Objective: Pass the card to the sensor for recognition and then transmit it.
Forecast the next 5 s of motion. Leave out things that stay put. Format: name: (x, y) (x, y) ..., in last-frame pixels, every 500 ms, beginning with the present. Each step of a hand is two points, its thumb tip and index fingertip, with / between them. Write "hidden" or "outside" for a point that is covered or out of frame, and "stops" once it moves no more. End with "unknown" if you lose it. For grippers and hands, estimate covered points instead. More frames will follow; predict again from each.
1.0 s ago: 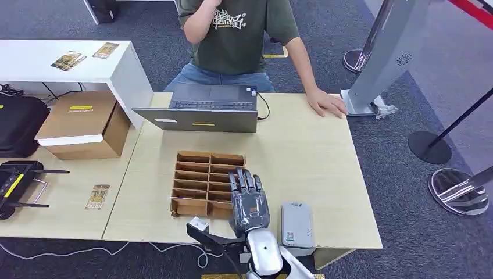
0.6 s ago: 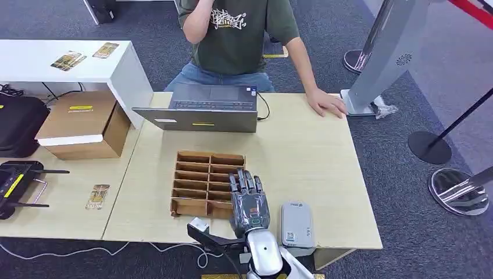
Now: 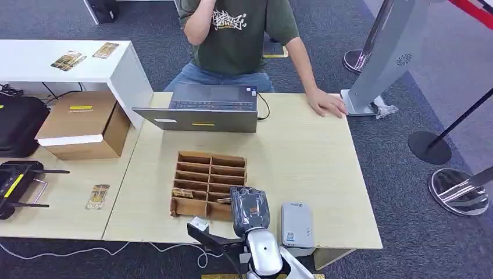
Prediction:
gold printed card: (227, 200) (228, 200) (244, 191) (272, 176) (304, 160) (314, 138) (303, 109) (281, 73) (260, 56) (239, 50) (222, 45)
robot hand: (233, 202)/(233, 192) (234, 201)/(234, 191) (251, 190)/(253, 180) (283, 174)/(283, 166) (321, 158)/(316, 153) (332, 138)/(327, 133) (323, 107)/(317, 101) (299, 70)/(294, 64) (282, 59)/(284, 41) (270, 64)/(282, 29) (260, 69)/(281, 19)
human hand on the left: outside (163, 88)/(156, 91) (168, 90)/(161, 93) (189, 72)/(185, 81) (207, 62)/(203, 73) (222, 68)/(220, 76) (246, 70)/(247, 76) (257, 67)/(256, 72) (249, 60)/(247, 65) (229, 50)/(227, 54) (213, 42)/(211, 46)

